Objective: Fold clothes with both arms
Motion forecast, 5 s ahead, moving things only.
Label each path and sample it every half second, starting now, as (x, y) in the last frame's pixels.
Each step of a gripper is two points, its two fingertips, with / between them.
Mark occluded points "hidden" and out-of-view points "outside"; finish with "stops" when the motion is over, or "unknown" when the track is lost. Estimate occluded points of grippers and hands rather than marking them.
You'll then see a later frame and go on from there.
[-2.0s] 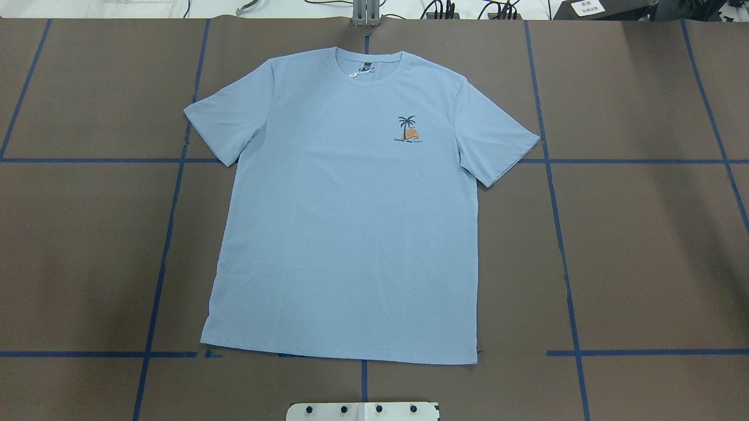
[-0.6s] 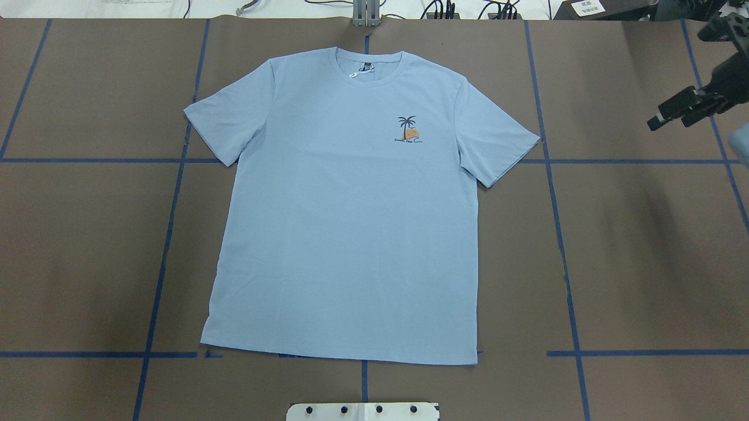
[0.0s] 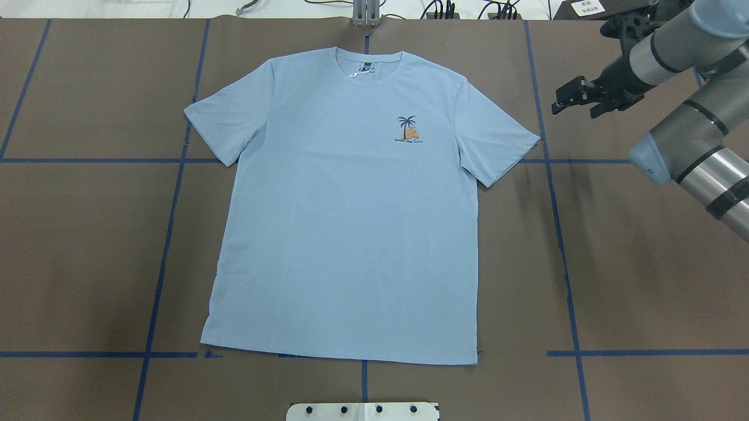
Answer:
robot's left gripper: outside outside outside outside outside outside outside outside outside/(18, 128) (106, 112)/(143, 109) (151, 110)/(184, 107)
robot's right gripper: (554, 111)/(590, 114) (531, 124)/(566, 131) (525, 132)/(558, 139) (527, 136)/(545, 140) (530, 136)/(531, 136) (478, 124)/(478, 124) (424, 109)/(425, 109) (390, 106)/(402, 112) (376, 105)/(413, 121) (412, 113)/(452, 131) (425, 115)/(465, 134)

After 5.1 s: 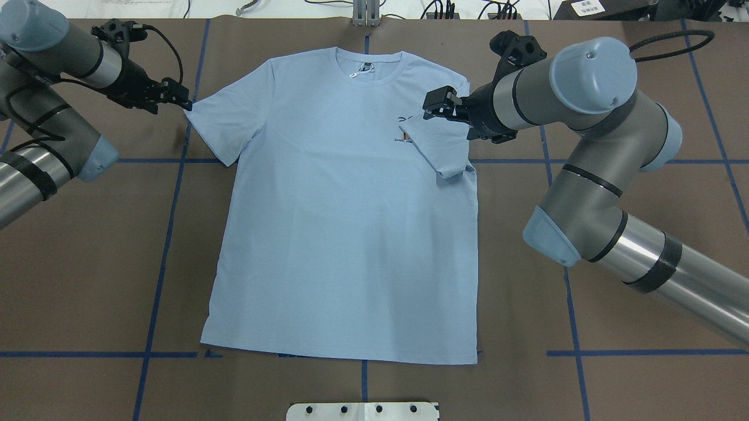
robot's left gripper: (156, 110)/(188, 107) (171, 112)/(199, 111) (181, 111)/(201, 110) (195, 108)/(203, 108) (243, 103)/(243, 102) (292, 120)/(292, 120) (299, 116)/(299, 115) (305, 118)/(324, 114) (296, 146)/(322, 137) (277, 172)/(303, 163) (272, 174)/(301, 163)
robot's right gripper: (426, 115)/(465, 134) (427, 118)/(467, 137) (427, 119)/(466, 138) (426, 119)/(466, 137) (424, 119)/(464, 137) (426, 119)/(466, 137) (427, 119)/(467, 138) (415, 136)/(455, 154) (408, 209)/(447, 232) (442, 310)/(482, 334) (452, 340)/(488, 365)

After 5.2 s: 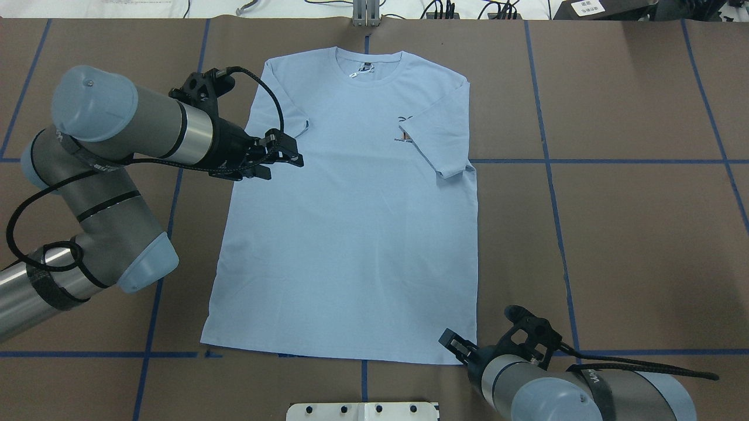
robot's left gripper: (272, 174)/(302, 162) (268, 175)/(298, 164) (267, 176)/(297, 164) (261, 194)/(290, 180) (242, 259)/(275, 245) (218, 305)/(250, 293) (209, 330)/(239, 318) (208, 346)/(237, 335) (205, 354)/(231, 345) (212, 357)/(225, 352) (223, 360)/(223, 360)
robot's right gripper: (450, 340)/(484, 365) (450, 342)/(480, 363) (461, 346)/(474, 355) (465, 353)/(466, 354) (480, 355)/(481, 356) (490, 357)/(491, 358) (492, 357)/(493, 358) (491, 358)/(492, 358) (490, 358)/(491, 358) stops

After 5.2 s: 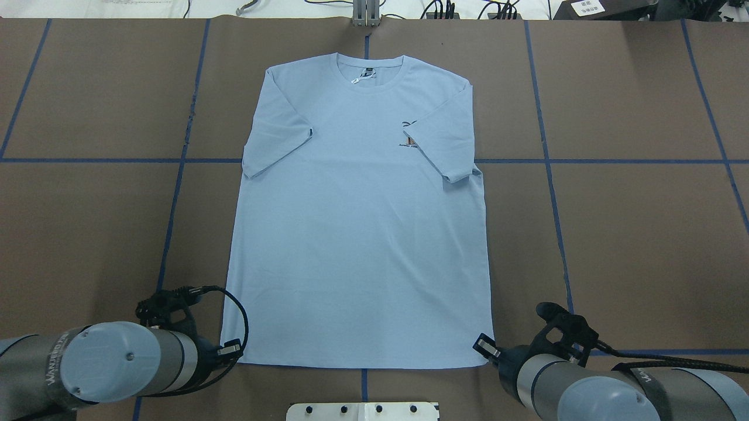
light blue T-shirt: (363, 219) (362, 234) (359, 221) (357, 191) (356, 169) (355, 158) (356, 152) stops
robot's left gripper: (224, 372)/(225, 372) (230, 404)/(230, 404) (238, 352)/(238, 352) (225, 227)/(225, 227) (225, 163)/(225, 163) (224, 118)/(225, 118) (239, 101)/(239, 100) (236, 96)/(237, 96) (233, 97)/(233, 96) (229, 96)/(239, 93) (227, 101)/(248, 93)
robot's right gripper: (491, 349)/(492, 350) (509, 356)/(510, 357) (488, 310)/(489, 310) (473, 205)/(474, 205) (473, 141)/(474, 142) (472, 114)/(473, 114) (470, 108)/(471, 108) (462, 95)/(463, 95) (461, 92)/(462, 92) (453, 91)/(465, 95) (435, 90)/(472, 104)

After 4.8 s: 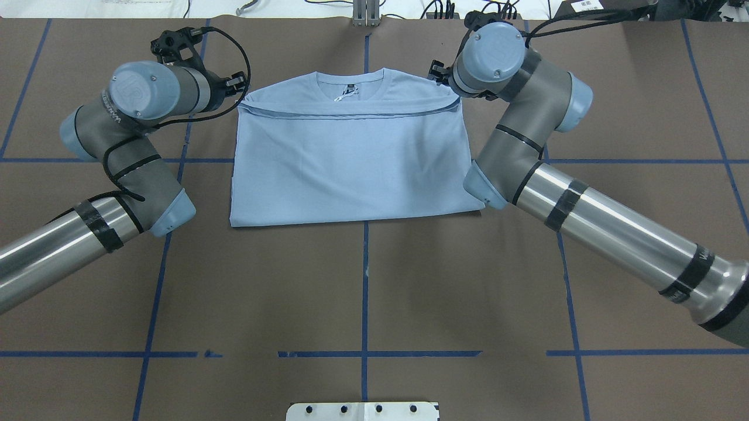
light blue T-shirt: (353, 150) (353, 150) (353, 150) (353, 150) (353, 150) (353, 150) (353, 150) (356, 152) (371, 167) (409, 227) (433, 270)
robot's left gripper: (223, 96)/(244, 89) (235, 107)/(255, 100) (235, 110)/(262, 99) (232, 110)/(264, 97) (232, 110)/(264, 96) (231, 109)/(263, 95) (230, 109)/(262, 95) (228, 107)/(260, 93) (235, 108)/(267, 93) (244, 131)/(275, 111) (273, 180)/(303, 153)
robot's right gripper: (442, 84)/(469, 93) (438, 121)/(475, 135) (465, 176)/(500, 192) (458, 184)/(487, 202) (463, 185)/(486, 199) (468, 190)/(490, 203) (468, 195)/(486, 206) (475, 201)/(476, 201) (506, 233)/(507, 233) (517, 338)/(518, 338) outside

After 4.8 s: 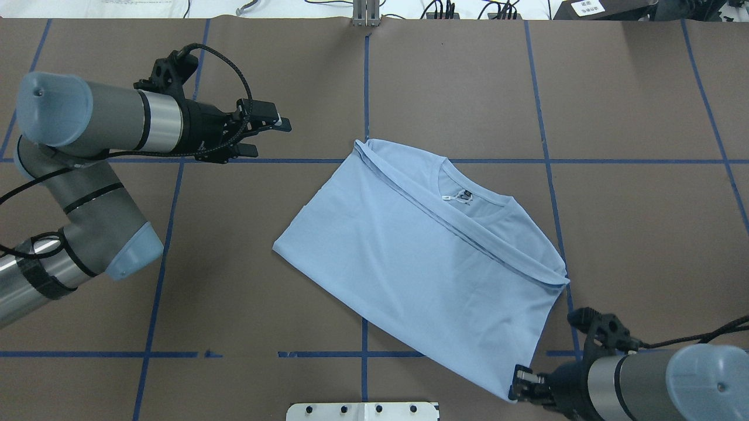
light blue T-shirt: (431, 261) (436, 283) (437, 285) (437, 285) (437, 285) (437, 283) (396, 250) (379, 226) (369, 207) stops
robot's left gripper: (262, 155)/(292, 131) (276, 219)/(308, 191) (287, 277)/(323, 254) (284, 289)/(315, 271) (292, 280)/(308, 270) (298, 262)/(298, 262) (276, 179)/(277, 179) (295, 118)/(295, 118) (295, 103)/(295, 102) (285, 108)/(299, 101) (264, 128)/(283, 117)
robot's right gripper: (512, 401)/(513, 401) outside (492, 345)/(533, 364) (457, 308)/(496, 325) (454, 302)/(493, 319) (454, 297)/(493, 314) (439, 288)/(476, 306) (408, 269)/(443, 288) (405, 265)/(440, 284) (406, 274)/(446, 283) (372, 285)/(412, 274)

